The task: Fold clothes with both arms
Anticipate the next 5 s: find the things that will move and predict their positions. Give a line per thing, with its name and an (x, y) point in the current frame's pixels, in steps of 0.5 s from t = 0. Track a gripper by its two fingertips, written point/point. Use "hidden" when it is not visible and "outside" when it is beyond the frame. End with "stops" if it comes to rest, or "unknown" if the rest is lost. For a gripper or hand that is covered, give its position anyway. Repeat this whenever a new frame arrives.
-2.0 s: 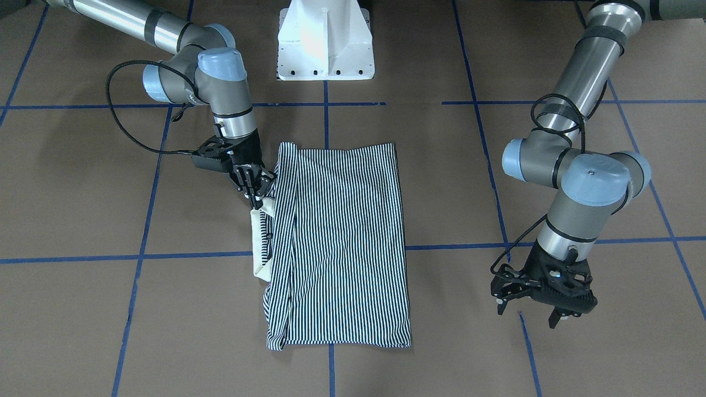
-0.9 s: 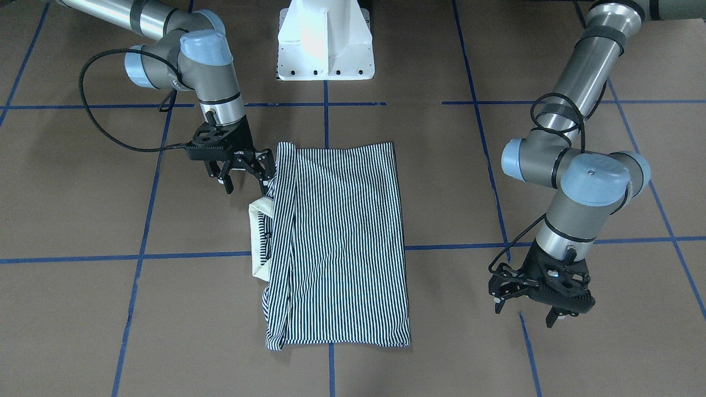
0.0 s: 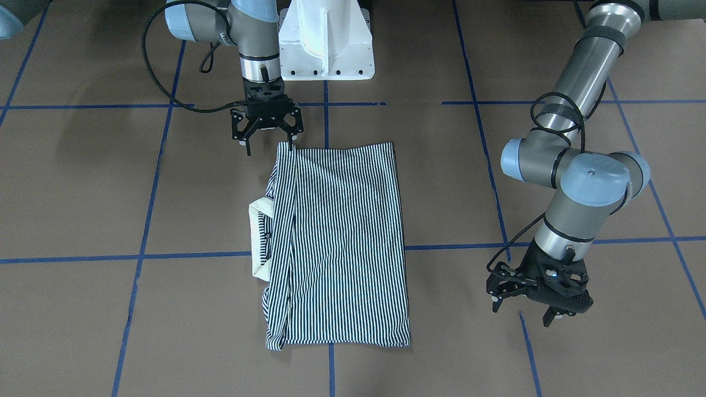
robot's right gripper: (289, 150)/(251, 154) (293, 146)/(258, 152) (296, 145)/(271, 150) (295, 146)/(277, 150) (297, 147)/(280, 151) (295, 150)/(280, 153) (293, 150)/(282, 153) (286, 153)/(285, 153) (266, 155)/(265, 155) (251, 151)/(249, 151) (265, 146)/(239, 149)

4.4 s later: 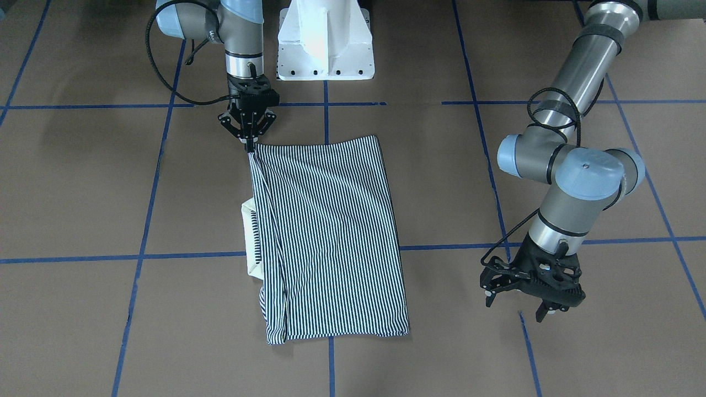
robot's left gripper: (535, 319)/(489, 305) (535, 319)/(489, 304) (533, 318)/(487, 304) (497, 289)/(454, 276) (438, 207)/(400, 197) (397, 152)/(362, 144) (390, 150)/(361, 145) (387, 152)/(363, 149) (380, 149)/(363, 148) stops
robot's right gripper: (251, 152)/(250, 152) (263, 146)/(242, 148) (266, 154)/(228, 159) (264, 162)/(222, 169) stops

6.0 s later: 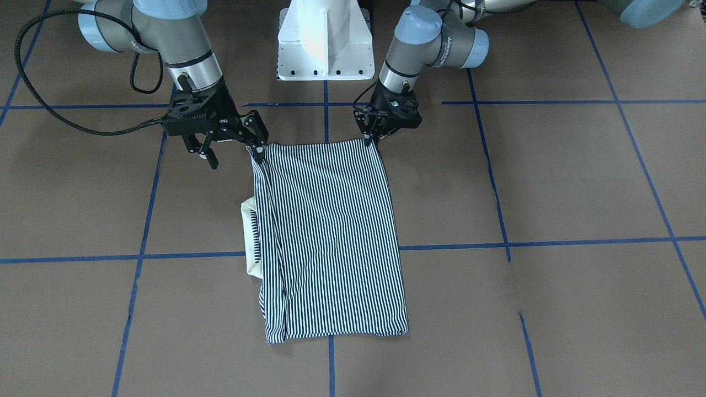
robot's right gripper: (260, 162)/(219, 167) (260, 163)/(218, 167) (272, 156)/(235, 156) (299, 142)/(271, 135) (290, 155)/(269, 143) (286, 161)/(266, 149) (289, 160)/(267, 147) (292, 162)/(270, 149) (292, 166)/(270, 153) stops

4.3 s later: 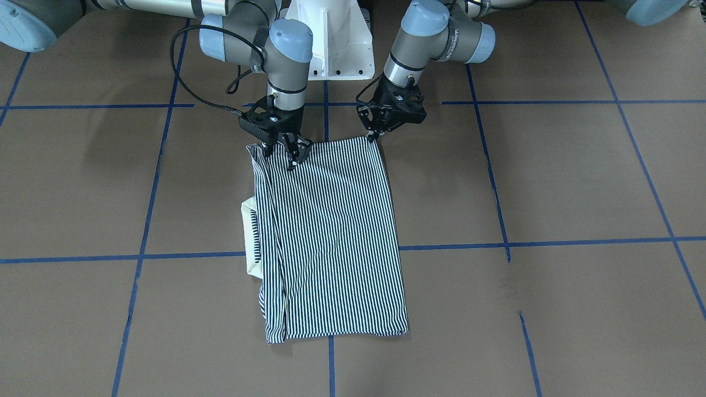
striped shirt with white collar: (328, 241) (328, 241) (328, 241) (328, 241) (328, 236) (329, 230) (331, 212) (335, 184) (337, 199) (339, 219) (339, 221)
robot's left gripper: (371, 142)/(370, 142) (370, 142)/(370, 142) (370, 142)/(370, 142) (370, 142)/(370, 142) (370, 142)/(369, 142) (367, 136)/(367, 136) (369, 94)/(368, 94) (378, 83)/(377, 83) (383, 129)/(383, 129) (395, 181)/(394, 181) (400, 210)/(399, 210)
robot's right gripper: (291, 169)/(270, 156) (291, 170)/(271, 157) (290, 169)/(270, 156) (290, 167)/(271, 156) (283, 163)/(279, 160) (288, 159)/(286, 158) (290, 130)/(287, 129) (288, 117)/(286, 116) (294, 159)/(292, 158) (303, 211)/(300, 209) (305, 232)/(303, 231)

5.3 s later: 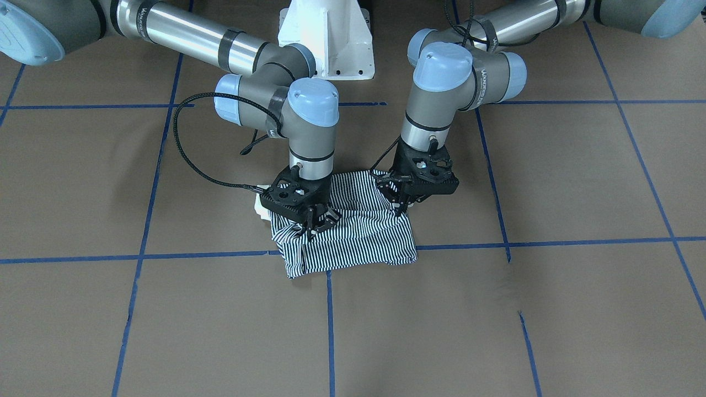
robot's left gripper: (400, 215)/(399, 215) (401, 221)/(400, 221) (400, 221)/(398, 221) (431, 226)/(401, 221) (459, 231)/(417, 221) (459, 230)/(417, 221) (459, 230)/(417, 221) (459, 230)/(417, 221) (459, 230)/(417, 220) (460, 230)/(418, 220) (445, 227)/(404, 220)
robot's right gripper: (310, 238)/(307, 236) (310, 240)/(308, 239) (312, 241)/(307, 239) (336, 239)/(307, 231) (349, 224)/(309, 219) (343, 215)/(303, 214) (346, 207)/(307, 208) (340, 213)/(302, 214) (324, 246)/(284, 247) (320, 284)/(276, 286) (334, 289)/(287, 290)

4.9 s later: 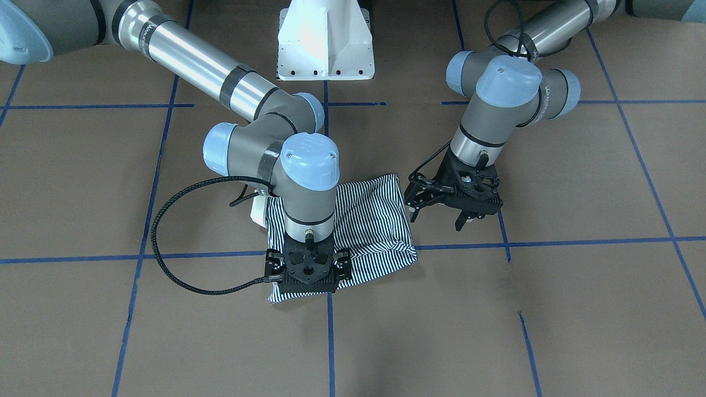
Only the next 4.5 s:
robot's left gripper: (455, 229)/(413, 220) (423, 229)/(383, 225) (415, 240)/(376, 239) (429, 256)/(390, 256) (470, 284)/(429, 284) (487, 296)/(444, 293) (523, 281)/(477, 271) (662, 256)/(603, 239) outside outside
robot's right gripper: (331, 289)/(285, 290) (333, 290)/(285, 290) (330, 288)/(282, 289) (327, 288)/(279, 289) (326, 288)/(278, 289) (319, 286)/(271, 287) (247, 271)/(199, 275) (66, 228)/(9, 242) outside outside

